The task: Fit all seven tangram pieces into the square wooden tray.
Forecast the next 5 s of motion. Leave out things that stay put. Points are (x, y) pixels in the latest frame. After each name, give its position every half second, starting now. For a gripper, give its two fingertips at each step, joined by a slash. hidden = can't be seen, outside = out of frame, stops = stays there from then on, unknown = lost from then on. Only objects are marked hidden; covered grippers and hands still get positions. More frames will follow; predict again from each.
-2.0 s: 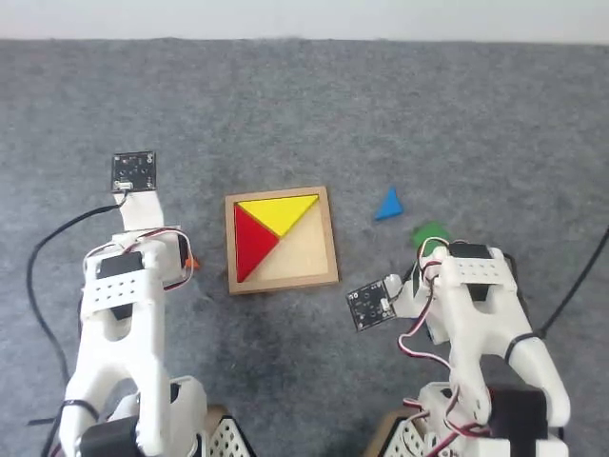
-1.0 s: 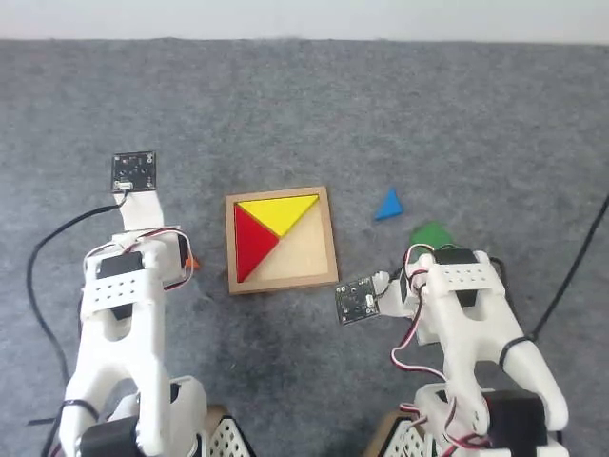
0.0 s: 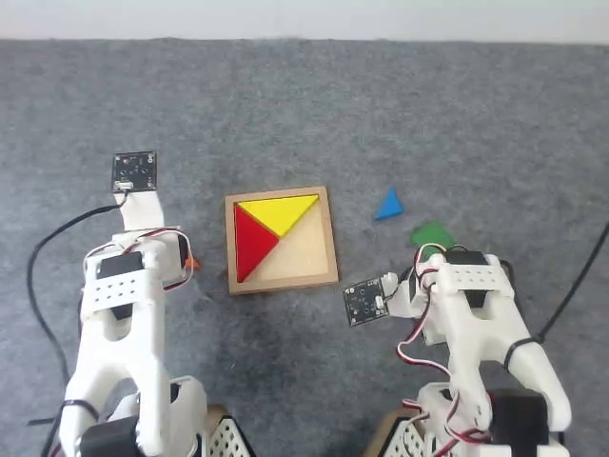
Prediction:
purple triangle: hidden hidden hidden (419, 315) (411, 309) hidden hidden hidden (296, 263) (298, 263) (303, 265)
left gripper: (150, 268)/(173, 267) (150, 268)/(173, 267) (150, 268)/(173, 267) (150, 268)/(173, 267) (150, 268)/(173, 267) (150, 268)/(173, 267) (139, 273)/(161, 268) stops
right gripper: (431, 328)/(424, 301) (433, 328)/(426, 303) (434, 326)/(426, 303) (433, 324)/(426, 302) (425, 318)/(418, 296) (353, 290)/(343, 271) (313, 268)/(300, 250) (308, 272)/(294, 253) (313, 270)/(299, 248) (314, 265)/(308, 243) (303, 267)/(304, 248)

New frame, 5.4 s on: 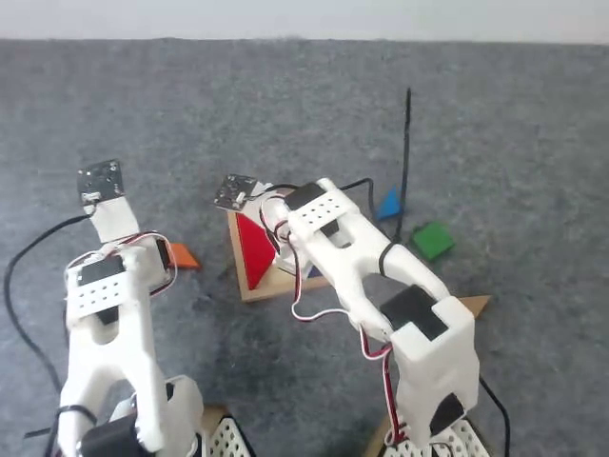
square wooden tray: (286, 243) (290, 248) (290, 248) (286, 258) (287, 264) (290, 269) stops
large red triangle: (257, 248) (263, 255) (264, 255) (258, 265) (259, 270) (260, 273) stops
large yellow triangle: hidden (283, 220) (284, 220) (278, 230) (279, 235) (283, 239) stops
purple triangle: (306, 266) (327, 267) (329, 267) (323, 277) (323, 283) (324, 288) stops
right gripper: (294, 268)/(302, 251) (329, 252)/(344, 241) (319, 243)/(335, 234) (318, 242)/(335, 234) (358, 248)/(376, 240) (407, 255)/(425, 247) (457, 272)/(475, 263) (508, 305)/(525, 292) (515, 319)/(529, 301) (493, 321)/(503, 297) (480, 322)/(485, 295)

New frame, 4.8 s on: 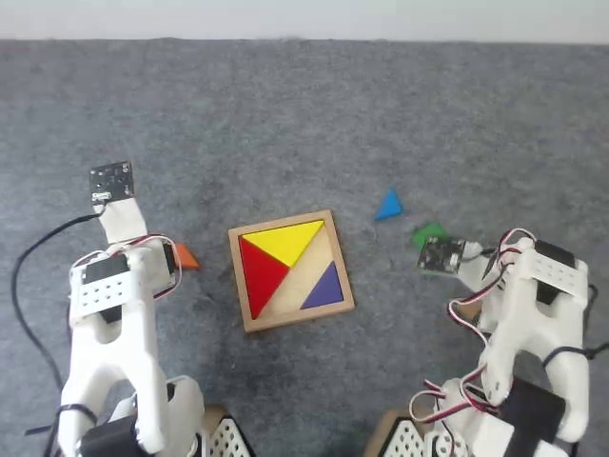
small tan triangle: (472, 305) (472, 308) (468, 307) (462, 306) hidden (440, 312) hidden hidden hidden hidden hidden
left gripper: (141, 276)/(163, 271) (141, 276)/(163, 271) (141, 276)/(163, 271) (141, 276)/(163, 271) (141, 276)/(163, 272) (133, 281)/(155, 279) (134, 289)/(156, 289) (148, 296)/(168, 299) stops
right gripper: (480, 322)/(487, 294) (481, 323)/(482, 296) (474, 320)/(477, 297) (456, 319)/(462, 299) (414, 325)/(424, 307) (427, 325)/(430, 305) (449, 328)/(446, 307) (451, 335)/(443, 315) (447, 329)/(440, 308) (441, 322)/(435, 300) (419, 319)/(420, 297)

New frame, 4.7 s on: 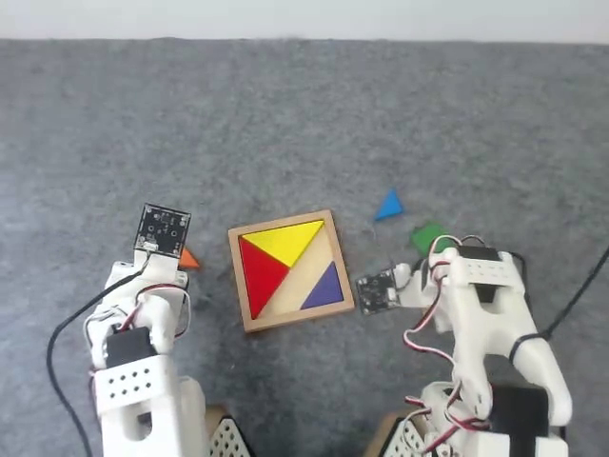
right gripper: (437, 321)/(433, 299) (407, 317)/(411, 296) (424, 316)/(427, 294) (425, 317)/(427, 291) (424, 318)/(426, 289) (420, 323)/(420, 293) (416, 328)/(414, 297) (425, 327)/(423, 296) (424, 321)/(422, 292) (422, 319)/(421, 292) (419, 318)/(419, 293)

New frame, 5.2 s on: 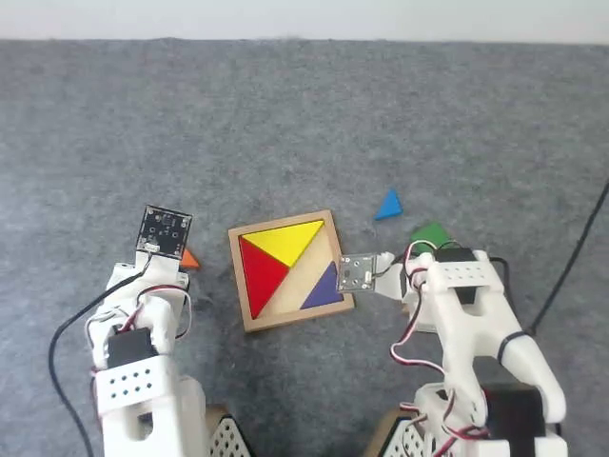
right gripper: (418, 318)/(419, 293) (416, 316)/(418, 294) (417, 316)/(419, 294) (417, 316)/(421, 294) (417, 314)/(422, 290) (417, 307)/(422, 281) (414, 318)/(418, 292) (420, 319)/(421, 293) stops

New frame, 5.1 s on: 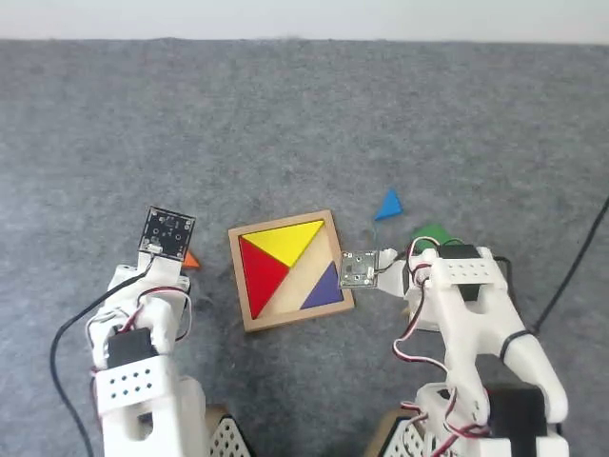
small tan triangle: (420, 309) (420, 309) (418, 309) hidden hidden hidden hidden (276, 306) stops
left gripper: (152, 300)/(171, 304) (152, 300)/(171, 304) (152, 300)/(171, 304) (151, 300)/(170, 304) (150, 301)/(169, 305) (145, 303)/(164, 306) (139, 305)/(158, 307) stops
right gripper: (420, 318)/(421, 298) (420, 317)/(422, 298) (418, 316)/(421, 297) (386, 313)/(389, 295) (334, 309)/(336, 291) (304, 311)/(306, 292) (281, 313)/(282, 295) (284, 310)/(286, 289) (282, 312)/(288, 292) (292, 312)/(301, 294) (310, 306)/(321, 288)

